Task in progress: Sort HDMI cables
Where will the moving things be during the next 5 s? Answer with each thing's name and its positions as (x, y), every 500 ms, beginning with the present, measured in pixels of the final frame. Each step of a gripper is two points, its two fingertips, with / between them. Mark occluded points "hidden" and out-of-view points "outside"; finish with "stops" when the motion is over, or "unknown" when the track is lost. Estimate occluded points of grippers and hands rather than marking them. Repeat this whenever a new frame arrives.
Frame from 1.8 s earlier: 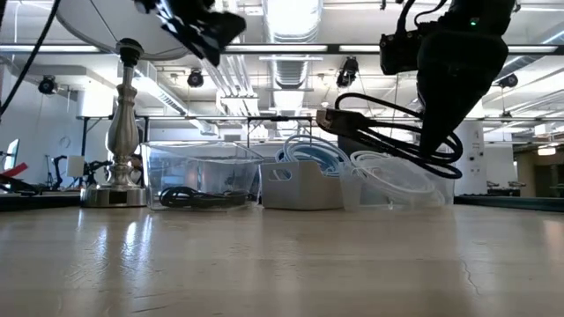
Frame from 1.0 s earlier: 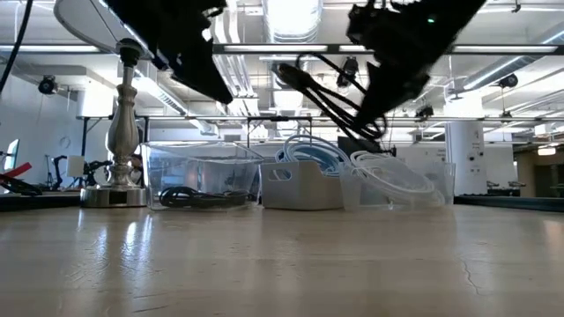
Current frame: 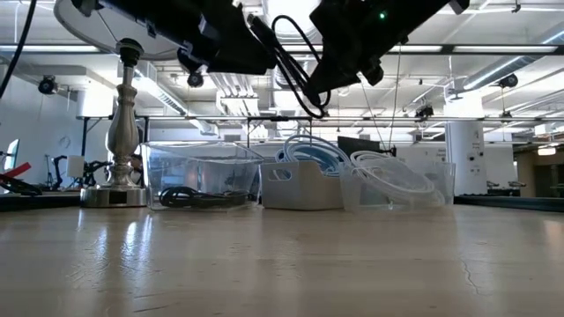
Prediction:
black coiled HDMI cable: (293, 66) (289, 68) (284, 77) (282, 77) (262, 83) (242, 89) (222, 95) (213, 139) (204, 182) (203, 191) (203, 192)
robot's left gripper: (267, 70)/(277, 64) (275, 60)/(285, 52) (281, 64)/(288, 58) (283, 63)/(284, 62) (283, 65)/(284, 65) (277, 53)/(277, 53) (227, 88)/(228, 88) (221, 157)/(222, 157) (215, 186)/(222, 186) (221, 150)/(227, 149) (215, 67)/(219, 67)
robot's right gripper: (307, 94)/(307, 94) (297, 93)/(298, 93) (288, 102)/(288, 102) (288, 102)/(289, 103) (287, 97)/(292, 99) (314, 92)/(318, 95) (321, 105)/(326, 106) (323, 108)/(327, 109) stops

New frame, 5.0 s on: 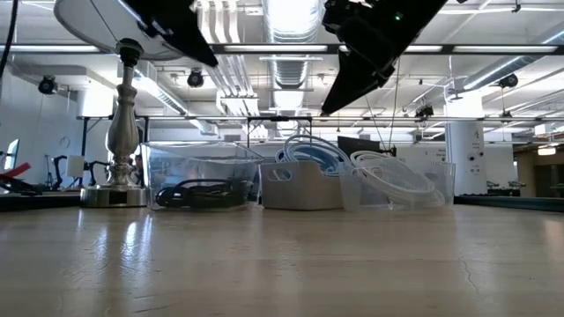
robot's left gripper: (215, 67)/(219, 67) (186, 22)/(188, 21) (155, 34)/(157, 31) (142, 12)/(139, 5) (124, 26)/(118, 19) (129, 40)/(124, 35) (136, 60)/(133, 56) (137, 68)/(136, 65) stops
robot's right gripper: (325, 110)/(328, 111) (323, 95)/(325, 95) (360, 21)/(360, 26) (406, 1)/(401, 10) (420, 6)/(415, 13) (409, 46)/(406, 52) (419, 52)/(415, 56) (420, 67)/(416, 72) (427, 78)/(425, 82) (434, 88)/(432, 92) (432, 96)/(431, 100)

